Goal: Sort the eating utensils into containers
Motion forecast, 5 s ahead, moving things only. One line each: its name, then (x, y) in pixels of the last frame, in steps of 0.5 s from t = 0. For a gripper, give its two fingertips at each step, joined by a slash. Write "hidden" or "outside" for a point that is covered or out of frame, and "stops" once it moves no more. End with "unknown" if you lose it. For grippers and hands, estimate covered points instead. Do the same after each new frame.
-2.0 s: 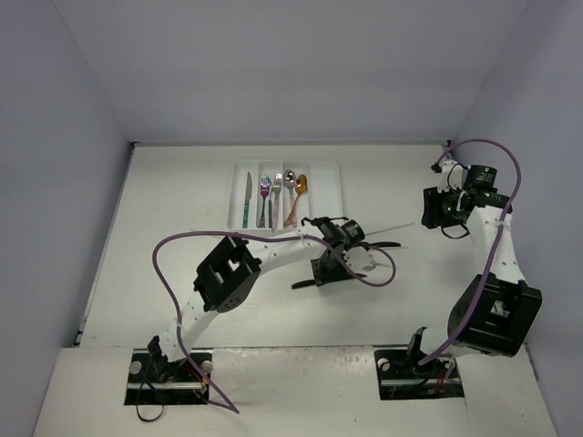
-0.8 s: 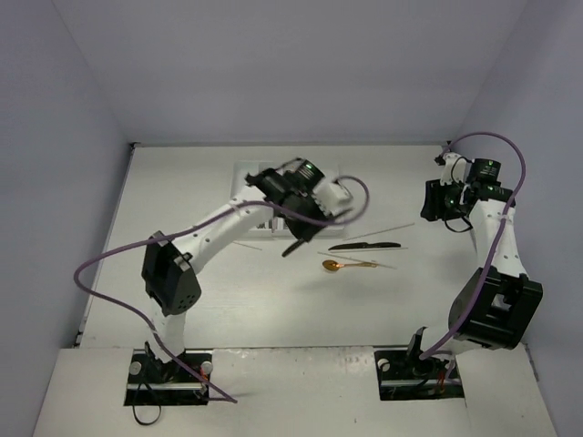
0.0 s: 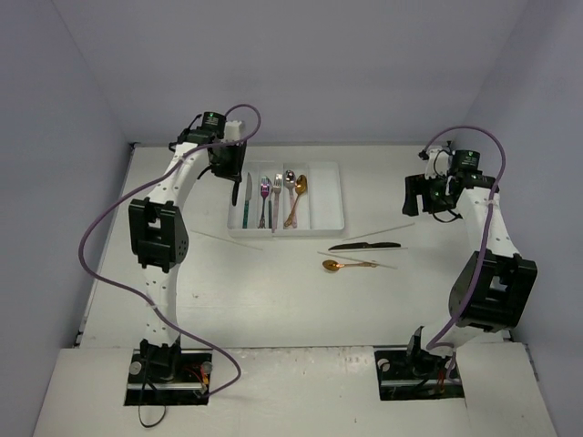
black knife: (240, 173) (243, 190) (238, 203) stops
gold spoon: (349, 265) (349, 265) (349, 265) (349, 265) (349, 265) (352, 265) (358, 265) (358, 265) (348, 255) (324, 231) (302, 189)
robot's left gripper: (238, 180)/(241, 180) (242, 205)/(246, 205) (239, 204)/(254, 202) (232, 136)/(253, 138) (204, 162)/(225, 162) (205, 163)/(226, 163) (206, 163)/(227, 163) (207, 165)/(228, 165) (208, 166)/(228, 166) (206, 167)/(228, 166) (169, 171)/(200, 164)
robot's right gripper: (405, 211)/(427, 207) (405, 211)/(435, 206) (395, 212)/(422, 197) (348, 259)/(346, 244) (336, 271)/(335, 262) (344, 274)/(343, 265) (353, 274)/(352, 264) (357, 272)/(356, 263) (366, 270)/(365, 268) (333, 249)/(333, 246) (307, 187)/(308, 186)

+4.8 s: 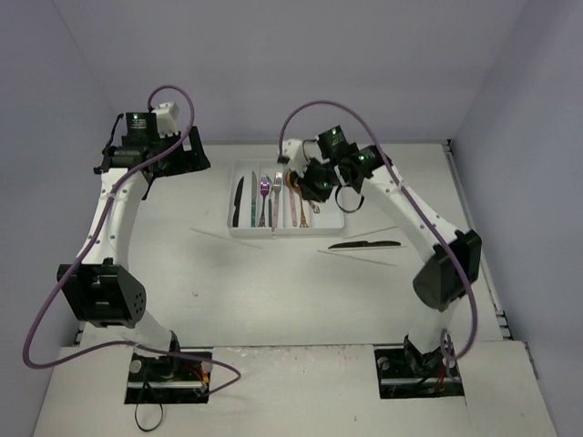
robot's left gripper: (181, 170)/(211, 165) (163, 180)/(195, 172) (156, 183)/(188, 174) (158, 183)/(190, 176) (180, 181)/(209, 180) stops
robot's right gripper: (304, 199)/(305, 197) (302, 187)/(303, 187) (296, 196)/(299, 196) (296, 192)/(308, 186) (381, 223)/(384, 217) (382, 234)/(384, 228) (371, 237)/(373, 228) (372, 248)/(374, 238) (369, 250)/(371, 239) stops

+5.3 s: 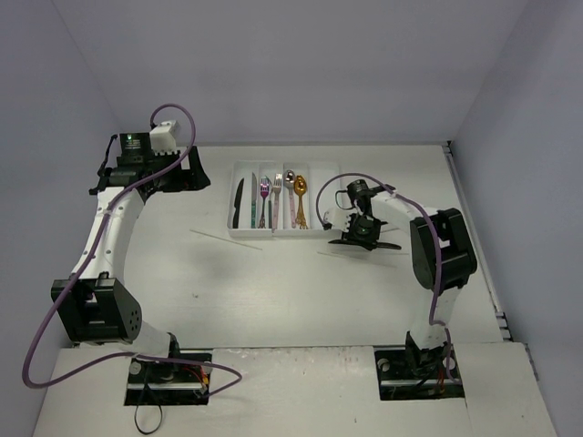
black knife: (364, 244) (365, 245) (354, 235) (320, 194) (265, 172) (249, 183) (250, 191) (250, 200) stops
robot's left gripper: (181, 183)/(210, 181) (181, 183)/(210, 181) (177, 179)/(206, 175) (190, 177)/(214, 172) (147, 191)/(173, 175) (144, 207)/(171, 189) (146, 211)/(174, 196) (171, 204)/(183, 213) (203, 226)/(200, 239) (205, 229)/(198, 239) (205, 240)/(203, 244)
robot's right gripper: (369, 249)/(371, 240) (371, 249)/(371, 245) (359, 241)/(360, 237) (319, 193)/(321, 190) (257, 180)/(260, 179) (248, 193)/(251, 193) (241, 193)/(251, 195) (251, 175)/(264, 176) (357, 139)/(370, 141) (360, 152)/(374, 153) (369, 156)/(382, 157)

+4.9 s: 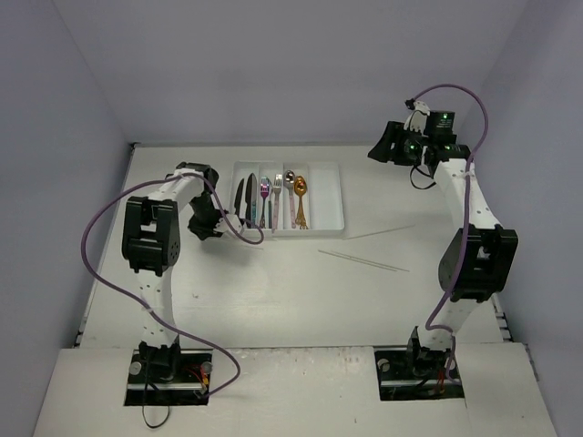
white chopstick: (226, 239) (240, 267) (259, 230) (269, 203) (279, 177) (281, 167) (326, 159) (332, 175) (325, 192) (318, 199) (316, 200)
robot's left gripper: (205, 237)/(202, 241) (212, 263)/(211, 265) (247, 231)/(247, 233) (274, 212)/(276, 212) (280, 196)/(281, 196) (278, 197)/(280, 198) (231, 196)/(255, 197) (199, 203)/(229, 201) (191, 205)/(221, 203) (192, 205)/(222, 203) (214, 200)/(237, 205)
robot's right gripper: (368, 155)/(382, 156) (373, 158)/(386, 159) (376, 155)/(398, 157) (313, 160)/(328, 152) (284, 169)/(294, 167) (276, 167)/(277, 167) (327, 150)/(329, 150) (323, 170)/(325, 170) (322, 183)/(325, 183) (329, 183)/(342, 184) (399, 217)/(400, 206)

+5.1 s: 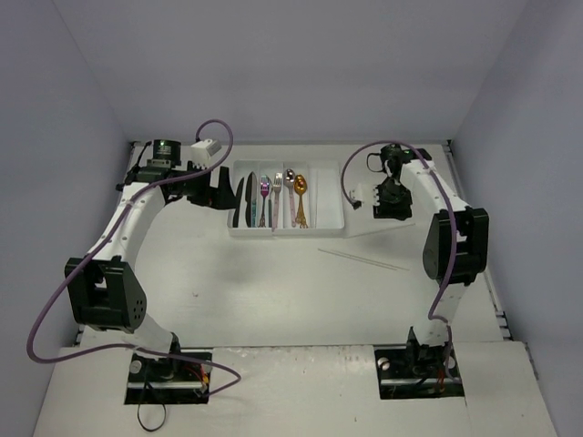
white chopstick: (380, 231) (380, 231) (380, 231) (382, 234) (386, 242) (338, 189) (309, 160) (319, 178) (323, 192) (324, 200) (324, 200)
robot's left gripper: (216, 200)/(239, 205) (211, 204)/(233, 209) (208, 204)/(231, 209) (205, 205)/(228, 208) (204, 205)/(227, 208) (205, 208)/(228, 209) (173, 204)/(203, 202) (169, 213)/(200, 210) (171, 215)/(201, 212) (173, 212)/(203, 208) (177, 211)/(206, 207)
robot's right gripper: (401, 220)/(399, 206) (388, 226)/(382, 210) (391, 235)/(386, 221) (393, 235)/(390, 228) (396, 242)/(396, 240) (370, 191)/(371, 188) (305, 181)/(307, 181) (316, 192)/(317, 192) (318, 209)/(326, 210) (338, 195)/(343, 191) (320, 255)/(320, 246)

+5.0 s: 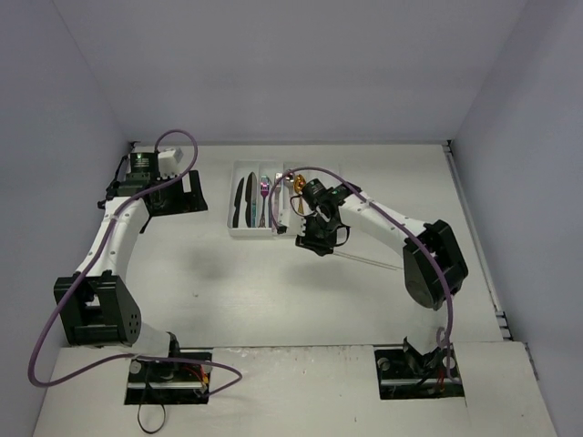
white chopstick: (357, 259) (357, 259) (357, 259) (357, 265) (359, 260) (360, 235) (347, 226) (321, 223) (307, 216) (302, 209) (317, 196)
robot's left gripper: (177, 211)/(206, 207) (175, 208)/(204, 204) (175, 208)/(204, 204) (175, 210)/(205, 207) (176, 210)/(206, 207) (178, 210)/(207, 206) (172, 216)/(202, 212) (179, 209)/(206, 204) (197, 196)/(218, 190) (191, 195)/(215, 191) (188, 204)/(214, 202)
robot's right gripper: (320, 255)/(320, 247) (316, 256)/(317, 246) (322, 253)/(323, 245) (321, 262)/(322, 260) (322, 248)/(322, 245) (349, 213)/(347, 211) (328, 222)/(326, 220) (298, 223)/(296, 221) (296, 217)/(294, 215) (288, 214)/(287, 212) (312, 202)/(311, 199)

